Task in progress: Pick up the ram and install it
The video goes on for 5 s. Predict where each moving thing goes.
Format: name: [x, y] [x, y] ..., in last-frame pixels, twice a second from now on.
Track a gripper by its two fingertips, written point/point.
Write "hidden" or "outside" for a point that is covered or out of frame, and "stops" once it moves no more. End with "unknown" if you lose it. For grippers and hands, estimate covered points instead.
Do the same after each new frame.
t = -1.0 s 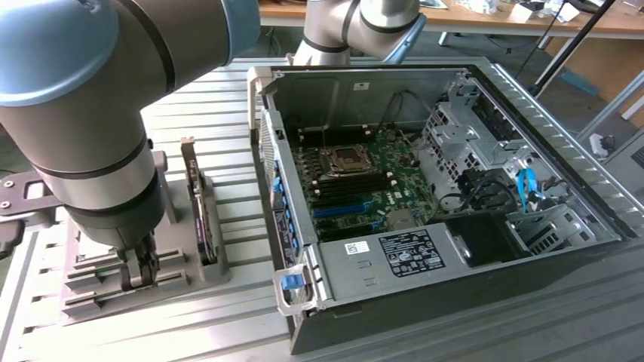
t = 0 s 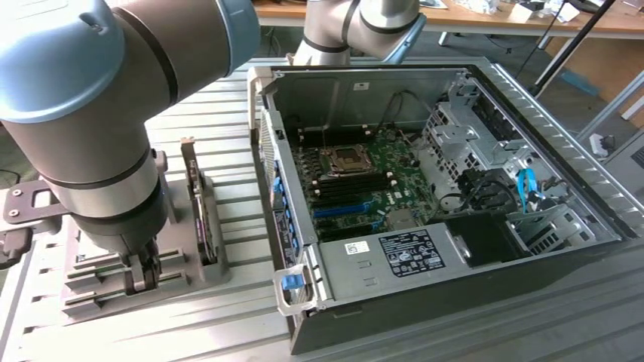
gripper: [151, 268]/[151, 269] [152, 271]/[152, 271] [148, 272]/[149, 272] [140, 274]/[140, 275] [132, 278]/[132, 278] [131, 280]/[131, 280] [131, 277]/[131, 282] [131, 273]/[132, 288] stops

